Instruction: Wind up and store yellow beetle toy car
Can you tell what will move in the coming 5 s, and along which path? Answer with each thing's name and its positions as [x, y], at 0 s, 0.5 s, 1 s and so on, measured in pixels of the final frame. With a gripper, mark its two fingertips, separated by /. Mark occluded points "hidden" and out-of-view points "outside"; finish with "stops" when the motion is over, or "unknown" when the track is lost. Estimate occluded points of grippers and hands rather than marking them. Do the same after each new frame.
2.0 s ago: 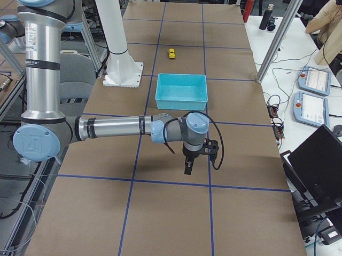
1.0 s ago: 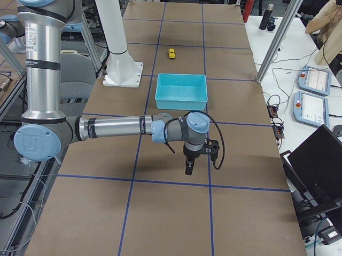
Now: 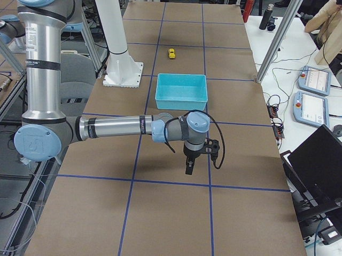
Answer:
robot's left gripper: outside outside outside [199, 2]/[195, 5] [190, 14]/[181, 18] [184, 23]/[173, 26] [181, 30]/[170, 31] [182, 41]/[171, 41] [177, 48]/[167, 49] [175, 52]/[165, 52] [175, 53]/[165, 53]

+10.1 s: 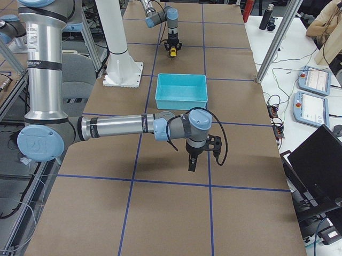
yellow beetle toy car: [173, 52] [173, 50] [172, 48] [172, 46] [172, 45] [172, 43] [171, 42] [171, 42] [171, 43] [171, 50] [175, 69]
robot's left gripper: [176, 55]/[170, 55] [175, 53]/[170, 53] [175, 51]/[169, 51] [175, 50]/[169, 50] [175, 49]/[169, 49] [174, 46]/[169, 46] [174, 45]/[168, 45] [173, 45]/[168, 45] [173, 44]/[168, 44] [175, 42]/[165, 42] [176, 42]/[166, 42]

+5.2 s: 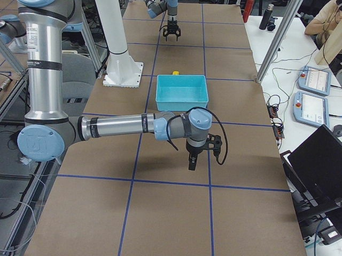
robot's left gripper: [176, 41]/[167, 41] [178, 39]/[168, 39] [189, 29]/[180, 32] [198, 17]/[189, 20] [198, 4]/[194, 7] [198, 0]/[196, 5] outside/[193, 2] outside outside outside/[191, 1] outside/[191, 2]
robot's right gripper: [193, 152]/[191, 168] [193, 151]/[191, 168] [193, 150]/[191, 166] [194, 145]/[193, 161] [195, 125]/[198, 140] [190, 100]/[196, 111] [181, 71]/[189, 79] [172, 59]/[182, 66] [171, 60]/[182, 65] [165, 62]/[176, 65] [167, 66]/[178, 67]

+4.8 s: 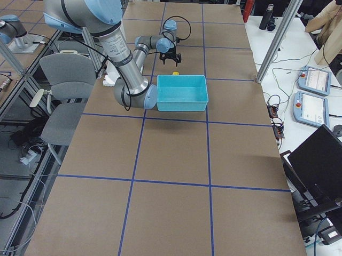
yellow beetle toy car: [176, 76] [176, 76] [176, 76] [176, 76] [174, 70] [172, 63] [172, 62] [175, 77] [177, 91] [176, 94] [176, 95]
robot's right gripper: [165, 64]/[176, 66] [168, 68]/[179, 69] [169, 71]/[180, 73] [171, 74]/[181, 75] [173, 77]/[179, 78] [171, 65]/[177, 66] [169, 61]/[175, 62] [171, 77]/[178, 77] [174, 92]/[180, 92] [173, 95]/[179, 95] [171, 93]/[182, 93]

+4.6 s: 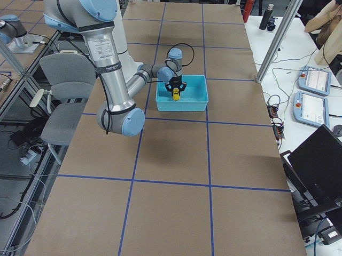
robot's right gripper: [173, 95]/[179, 95] [171, 91]/[184, 91] [183, 84]/[197, 87] [195, 97]/[210, 105] [202, 128]/[213, 141] [198, 164]/[204, 184] [194, 179]/[193, 200] [193, 180]/[193, 201] [189, 177]/[189, 198] stops

